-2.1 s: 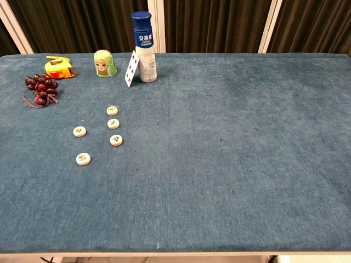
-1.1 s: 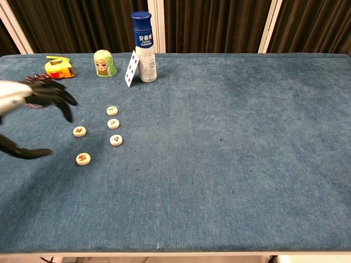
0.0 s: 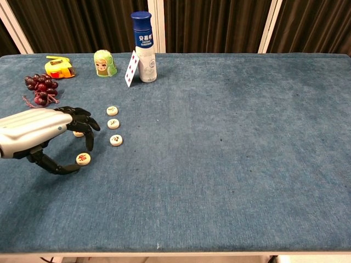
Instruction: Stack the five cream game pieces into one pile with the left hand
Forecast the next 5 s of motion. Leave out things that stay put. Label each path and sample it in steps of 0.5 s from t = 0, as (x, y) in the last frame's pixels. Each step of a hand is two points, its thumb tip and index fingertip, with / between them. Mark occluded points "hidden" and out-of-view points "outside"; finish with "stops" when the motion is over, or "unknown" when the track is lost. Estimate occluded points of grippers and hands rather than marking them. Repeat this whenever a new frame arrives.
cream game piece with red character: (83, 159) (83, 159) (77, 131) (75, 123) (75, 126) (75, 128) (77, 128) (78, 129) hidden hidden hidden
cream game piece with black character: (116, 140) (116, 140) (116, 140) (116, 140) (116, 140) (116, 140) (116, 140) (116, 140) (116, 140) (116, 140) (105, 131)
white robot hand with black fingers: (78, 167)/(90, 150) (81, 166)/(88, 153) (76, 139)/(81, 125) (74, 129)/(79, 118) (75, 131)/(79, 120) (75, 133)/(79, 122) (77, 133)/(81, 121) (90, 135)/(97, 121) (113, 141)/(120, 127) (115, 147)/(122, 133) (103, 138)/(109, 125)

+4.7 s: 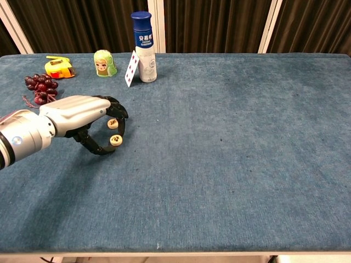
cream game piece with black character: (116, 140) (98, 125) (84, 118) (79, 122) (78, 123) (76, 124) stops
white robot hand with black fingers: (114, 148)/(121, 135) (96, 131)/(101, 119) (83, 123)/(87, 112) (79, 128)/(82, 116) (78, 128)/(80, 117) (76, 129)/(78, 118) (75, 131)/(80, 120) (97, 127)/(103, 115) (114, 126)/(119, 114) (113, 128)/(118, 116) (108, 124)/(112, 113)

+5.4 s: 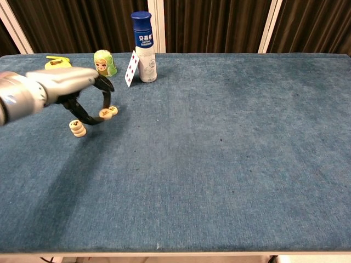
cream game piece with black character: (106, 114) (76, 112) (74, 119) (72, 120) stops
white robot hand with black fingers: (103, 119)/(106, 107) (73, 118)/(76, 106) (72, 125)/(74, 113) (70, 125)/(72, 114) (70, 127)/(72, 116) (80, 120)/(84, 109) (98, 112)/(102, 101) (113, 110)/(115, 99) (110, 115)/(112, 105) (109, 117)/(113, 105) (105, 114)/(108, 103)

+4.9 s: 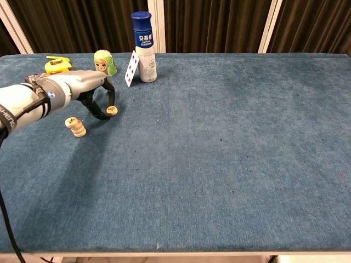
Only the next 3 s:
cream game piece with dark character: (112, 111) (93, 98) (75, 110) (67, 117) (71, 117) stops
white robot hand with black fingers: (109, 117)/(111, 105) (89, 104)/(93, 92) (73, 116)/(76, 104) (64, 123)/(67, 111) (68, 122)/(71, 111) (68, 123)/(70, 112) (66, 124)/(72, 113)

